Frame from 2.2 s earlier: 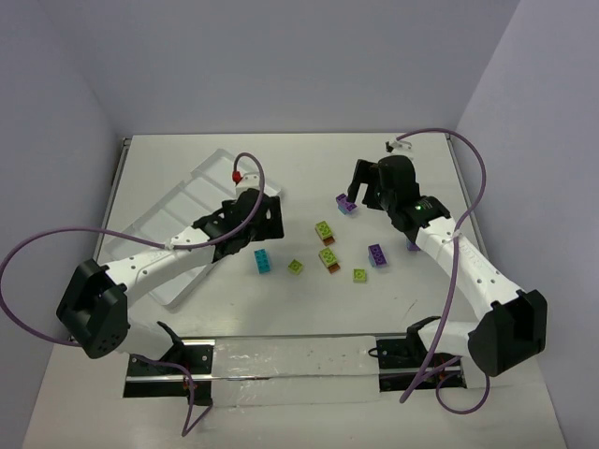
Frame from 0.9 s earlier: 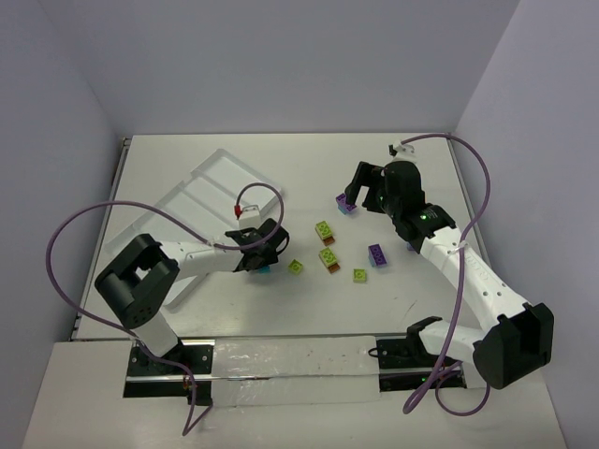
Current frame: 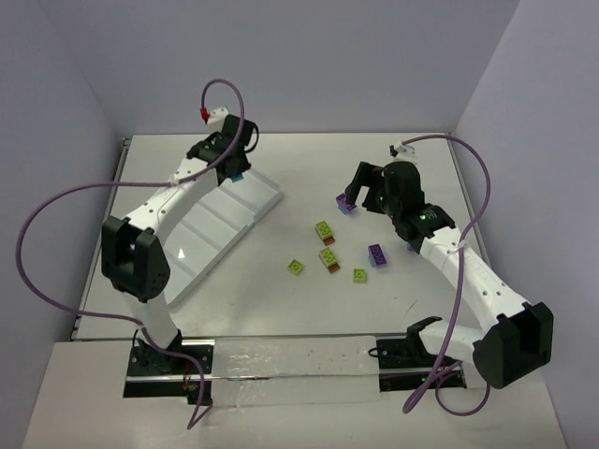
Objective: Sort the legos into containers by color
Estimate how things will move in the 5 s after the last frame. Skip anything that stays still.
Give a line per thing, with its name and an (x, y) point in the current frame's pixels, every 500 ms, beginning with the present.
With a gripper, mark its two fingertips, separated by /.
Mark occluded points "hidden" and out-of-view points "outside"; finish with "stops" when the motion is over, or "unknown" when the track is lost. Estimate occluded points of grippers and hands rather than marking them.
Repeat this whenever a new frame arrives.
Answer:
small lime square brick: (296, 268) (296, 268) (296, 268) hidden hidden hidden hidden hidden (206, 190) hidden (209, 188)
robot's left gripper: (229, 169)/(239, 165) (213, 162)/(222, 159) (213, 170)/(237, 161) (278, 211)/(308, 219) (282, 256)/(306, 269) (288, 263)/(300, 270) (276, 230)/(285, 232) (202, 182)/(211, 178) (191, 192)/(205, 184) (214, 179)/(236, 172) (295, 208)/(322, 207)
robot's right gripper: (348, 189)/(378, 196) (352, 189)/(383, 196) (352, 191)/(383, 199) (359, 192)/(390, 201) (368, 190)/(399, 201) (368, 190)/(398, 201) (369, 190)/(400, 201) stops

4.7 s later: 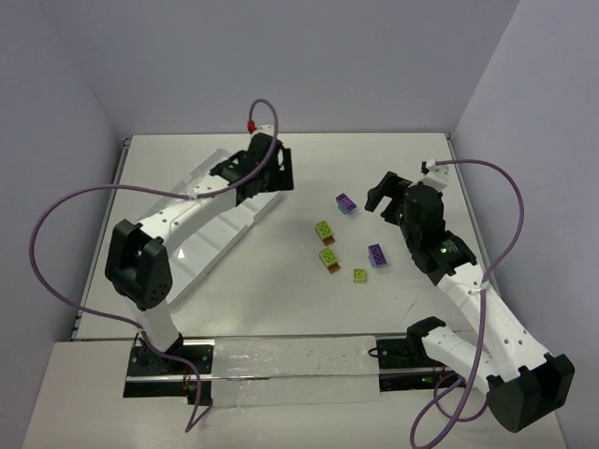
lime rectangular brick: (324, 230) (324, 230) (324, 230) (325, 231) (325, 231) (324, 230) (296, 194) (299, 182) (309, 178) stops
brown flat lego plate: (327, 237) (327, 237) (327, 237) (327, 237) (328, 237) (326, 237) (297, 202) (302, 190) (313, 186) stops
robot's left gripper: (259, 183)/(287, 181) (309, 218)/(335, 216) (314, 222)/(335, 220) (314, 227)/(332, 226) (315, 233)/(336, 231) (320, 235)/(330, 234) (297, 210)/(308, 208) (297, 189)/(303, 187) (308, 185)/(310, 184) stops
robot's right gripper: (371, 191)/(402, 202) (372, 191)/(403, 203) (372, 191)/(403, 203) (373, 191)/(403, 203) (372, 192)/(402, 203) (371, 192)/(402, 203) (365, 194)/(396, 204) (327, 202)/(344, 198) (322, 204)/(332, 201) (316, 200)/(325, 199) (313, 198)/(319, 196)

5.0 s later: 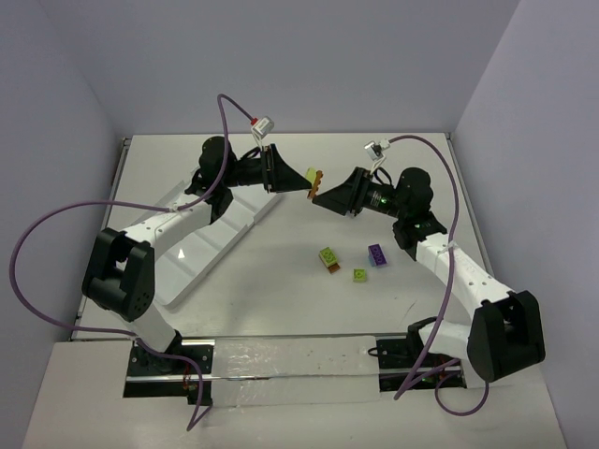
lime rectangular brick: (311, 177) (312, 178) (313, 179) (303, 175) (286, 167) hidden hidden hidden (219, 195) (219, 195) hidden
brown flat lego plate: (315, 184) (317, 186) (318, 187) (322, 190) (328, 195) (346, 190) (355, 189) (349, 195) (343, 202) (332, 213) (328, 215)
robot's left gripper: (310, 185)/(311, 184) (310, 186)/(310, 185) (312, 188)/(312, 187) (312, 188)/(312, 188) (294, 181)/(296, 180) (221, 179)/(230, 173) (206, 202)/(214, 197) (199, 208)/(223, 194) (256, 167)/(277, 159) (308, 177)/(314, 181) (324, 201)/(325, 208)
robot's right gripper: (313, 199)/(319, 197) (312, 194)/(316, 193) (308, 197)/(311, 195) (308, 197)/(309, 196) (315, 204)/(319, 203) (340, 195)/(349, 196) (347, 195)/(356, 197) (347, 197)/(357, 198) (339, 205)/(348, 203) (323, 226)/(328, 222) (319, 229)/(323, 224)

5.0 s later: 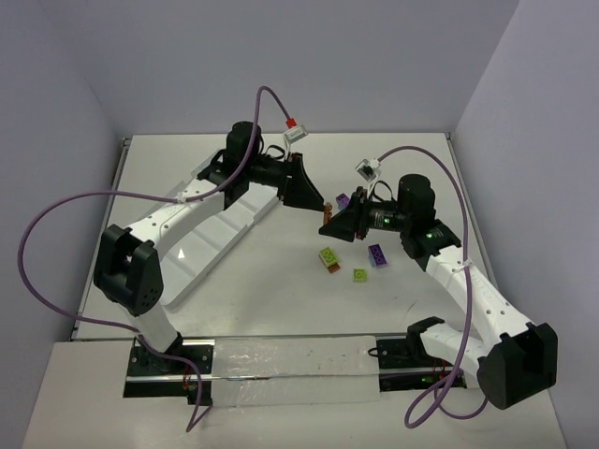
brown flat lego plate: (328, 215) (327, 214) (327, 214) (313, 209) (246, 193) (189, 203) (188, 210) (189, 212) (189, 212) hidden hidden
robot's left gripper: (324, 201)/(325, 207) (328, 206)/(328, 212) (333, 208)/(332, 211) (327, 202)/(327, 204) (248, 183)/(255, 180) (177, 199)/(186, 193) (179, 210)/(187, 204) (179, 210)/(187, 204) (171, 213)/(192, 196) (221, 204)/(247, 190) (219, 215)/(245, 201)
robot's right gripper: (319, 229)/(323, 224) (318, 228)/(322, 223) (318, 228)/(321, 224) (315, 231)/(327, 220) (332, 216)/(356, 210) (337, 212)/(363, 209) (337, 212)/(363, 210) (336, 212)/(362, 211) (335, 213)/(361, 212) (324, 248)/(352, 244) (319, 255)/(338, 250)

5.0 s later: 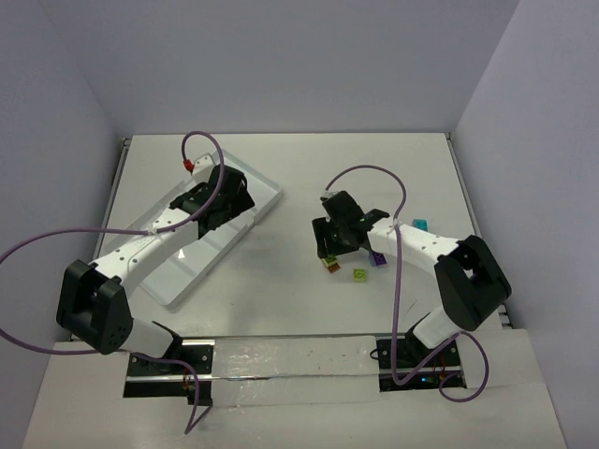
lime rectangular brick: (328, 257) (321, 261) (314, 264) (314, 264) (314, 264) (304, 257) (281, 242) (258, 226) (273, 211) (283, 205) (287, 205)
brown flat lego plate: (331, 264) (324, 267) (317, 270) (317, 270) (317, 270) (307, 263) (284, 248) (261, 232) (276, 218) (287, 213) (290, 213)
robot's left gripper: (219, 215)/(245, 201) (217, 214)/(243, 200) (235, 218)/(262, 204) (288, 251)/(315, 241) (299, 259)/(323, 250) (299, 269)/(319, 262) (307, 269)/(314, 267) (258, 233)/(266, 229) (274, 210)/(280, 209) (285, 212)/(288, 214) (287, 208)/(290, 210)
robot's right gripper: (319, 255)/(338, 250) (308, 261)/(324, 256) (311, 237)/(339, 232) (355, 207)/(383, 216) (354, 209)/(382, 218) (355, 208)/(384, 217) (355, 207)/(384, 216) (347, 208)/(375, 213) (309, 218)/(327, 213) (296, 227)/(304, 219) (288, 229)/(293, 222)

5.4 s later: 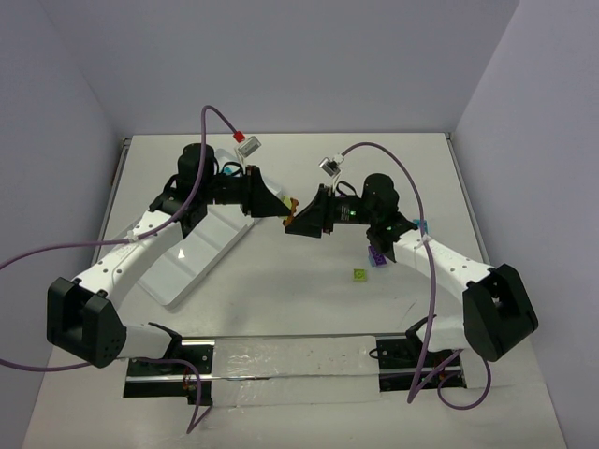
lime rectangular brick: (287, 205) (287, 205) (274, 199) (244, 198) (220, 203) (219, 205) (226, 207) (231, 209) (231, 209) hidden hidden
brown flat lego plate: (291, 212) (291, 212) (297, 215) (308, 217) (316, 217) (312, 215) (303, 211) (288, 206) (236, 205) (204, 213) (202, 212)
robot's left gripper: (288, 208)/(290, 210) (288, 208)/(290, 210) (281, 204)/(283, 206) (237, 190)/(244, 189) (213, 210)/(221, 205) (218, 210)/(226, 206) (215, 210)/(238, 199) (200, 191)/(225, 177) (148, 190)/(174, 165) (147, 202)/(173, 177) (149, 204)/(175, 179)
robot's right gripper: (284, 228)/(287, 223) (284, 227)/(285, 224) (290, 227)/(292, 224) (305, 228)/(310, 226) (310, 229)/(316, 227) (310, 229)/(316, 227) (310, 229)/(316, 227) (281, 221)/(287, 218) (230, 215)/(238, 213) (204, 226)/(212, 224) (196, 228)/(216, 222)

